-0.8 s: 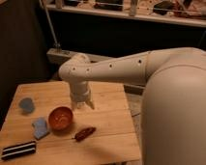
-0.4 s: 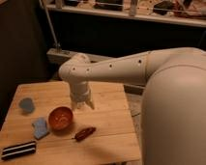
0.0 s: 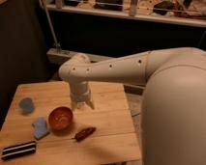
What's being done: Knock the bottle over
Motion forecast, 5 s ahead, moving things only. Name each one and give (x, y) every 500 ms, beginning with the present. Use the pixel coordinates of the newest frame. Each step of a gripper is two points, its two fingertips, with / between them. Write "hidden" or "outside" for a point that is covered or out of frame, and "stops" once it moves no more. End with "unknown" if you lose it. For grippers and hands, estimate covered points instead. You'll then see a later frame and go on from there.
robot's right gripper: (73, 108)/(93, 106) (73, 108)/(93, 106) (73, 108)/(93, 106) (75, 108)/(95, 107) (67, 101)/(87, 99) (55, 94)/(75, 90) (44, 90)/(65, 87) (44, 88)/(64, 86) (53, 87)/(72, 85) (63, 87)/(81, 82) (58, 89)/(76, 86)

